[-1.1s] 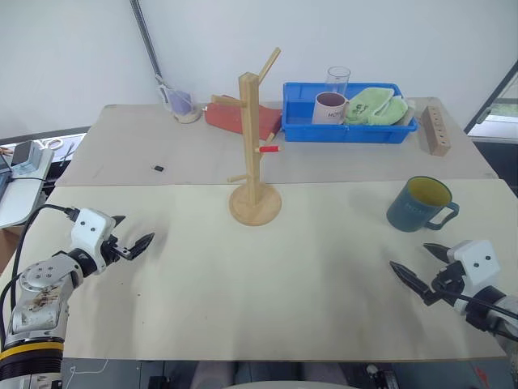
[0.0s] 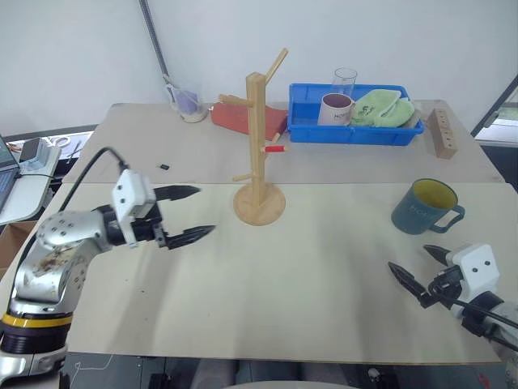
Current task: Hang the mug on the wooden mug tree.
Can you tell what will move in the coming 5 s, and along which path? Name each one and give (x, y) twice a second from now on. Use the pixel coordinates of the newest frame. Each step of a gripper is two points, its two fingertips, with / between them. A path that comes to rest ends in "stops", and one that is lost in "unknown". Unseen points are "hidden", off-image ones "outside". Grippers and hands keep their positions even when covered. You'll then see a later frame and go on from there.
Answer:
teal mug with yellow interior: (422, 205) (422, 205) (422, 205) (422, 205) (421, 206) (407, 208) (352, 199) (304, 183) (280, 178) (271, 180) (265, 181)
left gripper: (201, 190)/(216, 226) (305, 206)/(305, 254) (326, 207)/(324, 256) (333, 209)/(330, 259) (331, 208)/(330, 258) (320, 205)/(323, 252) (271, 196)/(285, 234) (214, 173)/(234, 206) (213, 171)/(232, 207) (219, 175)/(236, 212) (219, 175)/(237, 212)
right gripper: (388, 262)/(423, 246) (429, 237)/(474, 239) (439, 230)/(483, 234) (438, 220)/(477, 223) (438, 220)/(457, 221) (427, 215)/(434, 212) (376, 183)/(379, 179) (315, 156)/(318, 151) (282, 147)/(284, 142) (278, 150)/(280, 129) (287, 157)/(289, 108)

